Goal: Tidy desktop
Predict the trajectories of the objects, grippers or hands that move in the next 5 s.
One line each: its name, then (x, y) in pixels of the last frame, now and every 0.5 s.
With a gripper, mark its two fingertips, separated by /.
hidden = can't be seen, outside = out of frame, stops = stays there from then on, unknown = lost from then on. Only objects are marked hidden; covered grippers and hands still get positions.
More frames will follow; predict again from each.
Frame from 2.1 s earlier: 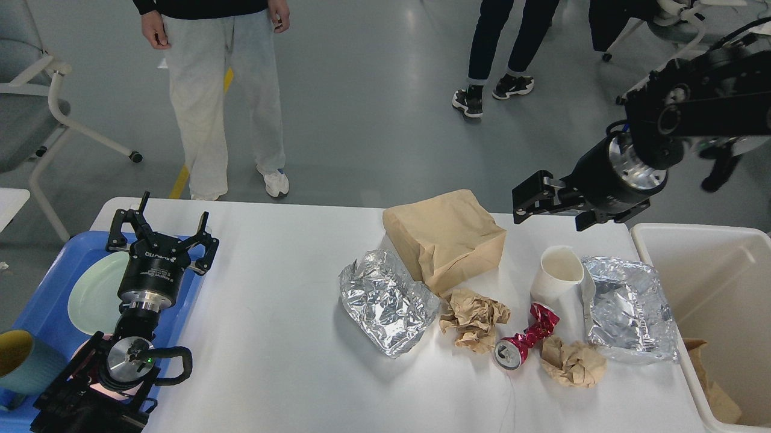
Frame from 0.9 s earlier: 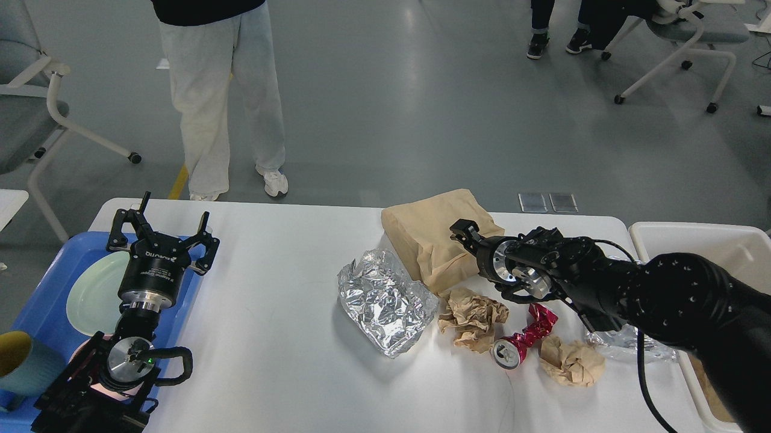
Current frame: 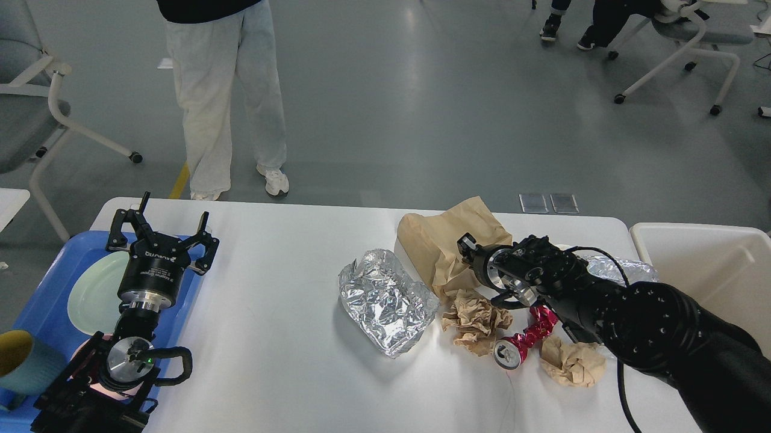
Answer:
brown paper bag: (454, 245) (454, 239) (535, 206) (697, 251) (738, 295) (756, 333) (741, 348) (736, 356) (733, 363) (729, 373) (730, 375)
robot's right gripper: (470, 260)/(470, 260) (466, 247)/(466, 247) (545, 194)/(545, 194) (712, 234)/(712, 234) outside outside outside (757, 373)/(757, 373) (723, 357)/outside (739, 352)/outside (746, 258)/outside

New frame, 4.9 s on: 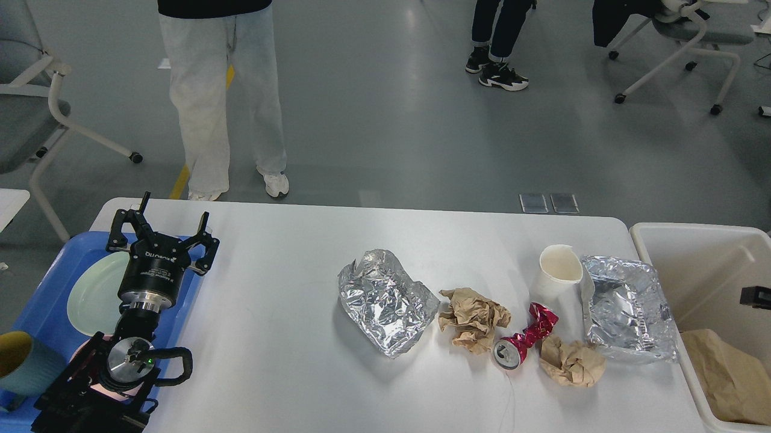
crumpled foil tray: (387, 302) (387, 302) (387, 302) (387, 302) (387, 302) (387, 302) (387, 302) (381, 306) (374, 282) (483, 253) (651, 243)
robot's right gripper: (758, 283)/outside (679, 224)/(765, 208) (621, 259)/(701, 244) (451, 281)/(502, 293) (389, 305)/(425, 330) (398, 313)/(432, 339) (410, 328)/(416, 333) (411, 335)/(411, 335) (401, 323)/(401, 323) (513, 270)/(513, 270) (654, 260)/(654, 260)

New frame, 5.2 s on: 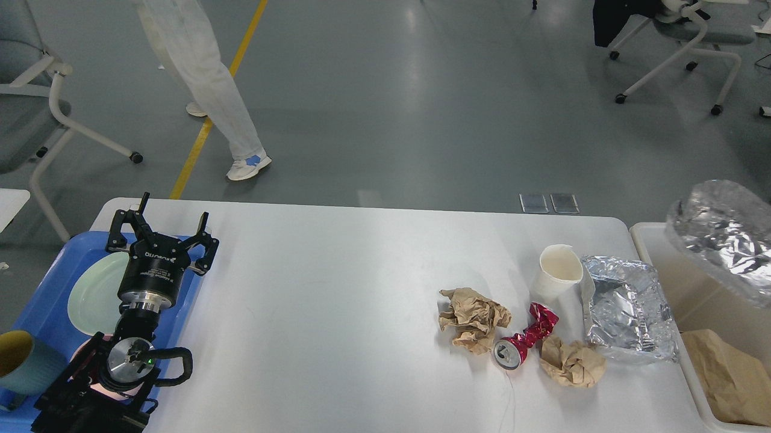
crumpled foil tray: (729, 238) (749, 297) (731, 342) (724, 353) stops
robot's right gripper: outside outside outside (763, 380)/outside (747, 359)/outside outside (753, 236)/outside (664, 252)/(749, 233) (660, 269)/(746, 253) (650, 302)/(723, 312) (623, 327)/(656, 377)

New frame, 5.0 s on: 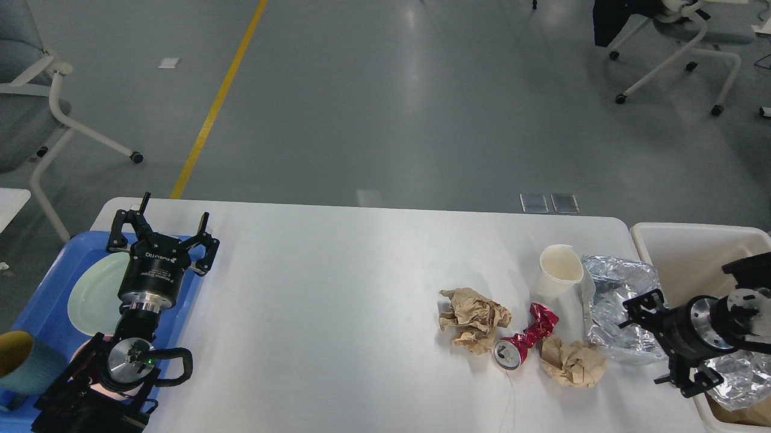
rectangular foil tray: (628, 308) (628, 308) (619, 305) (618, 303) (647, 290) (693, 253) (728, 259) (741, 307) (732, 332) stops
white paper cup: (557, 273) (557, 273) (534, 277) (512, 273) (511, 267) (516, 286) (513, 277) (510, 268) (513, 280) (512, 276) (511, 273)
robot's right gripper: (624, 327)/(657, 377) (627, 347)/(643, 379) (624, 358)/(624, 358) (628, 357)/(628, 357) (686, 349)/(686, 349) (760, 309)/(760, 309) outside outside outside (743, 374)/outside (756, 358)/outside

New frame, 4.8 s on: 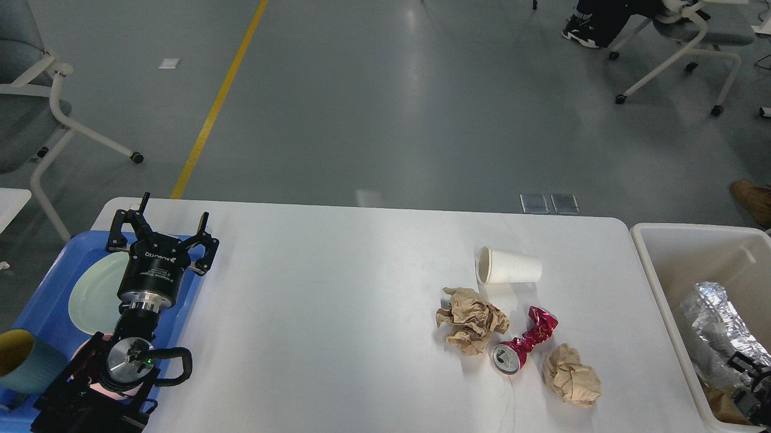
rectangular foil tray: (728, 337) (732, 325) (706, 317) (700, 318) stops
white paper cup: (510, 267) (514, 283) (509, 270) stops
crumpled brown paper ball: (572, 376) (572, 376) (572, 376) (572, 376) (572, 376) (572, 376) (572, 376) (569, 380) (565, 387) (574, 397) (599, 389)
robot's right gripper: (749, 361)/outside (760, 354)/outside (752, 318)/outside (687, 251)/(768, 235) (636, 282)/(720, 265) (622, 280)/(701, 266) (549, 346)/(606, 339) (527, 381)/(576, 375) (537, 376)/(569, 372) (564, 385)/(564, 385) (580, 381)/(580, 381)

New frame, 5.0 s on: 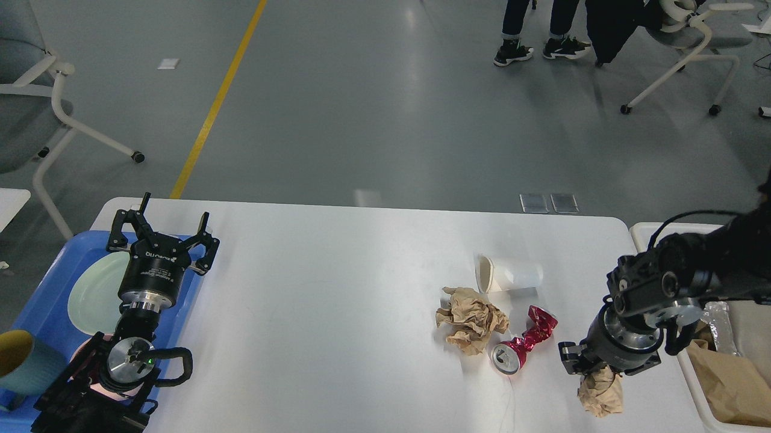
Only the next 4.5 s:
crumpled brown paper ball: (600, 388) (640, 325) (732, 312) (763, 360) (745, 380) (735, 378) hidden hidden hidden hidden
robot's right gripper: (582, 380)/(582, 380) (617, 304)/(617, 304) (699, 294)/(699, 294) (763, 339)/(763, 339) (745, 371)/(745, 371) (725, 357)/outside (728, 354)/outside (754, 337)/outside (702, 268)/outside (637, 270)/(715, 257)

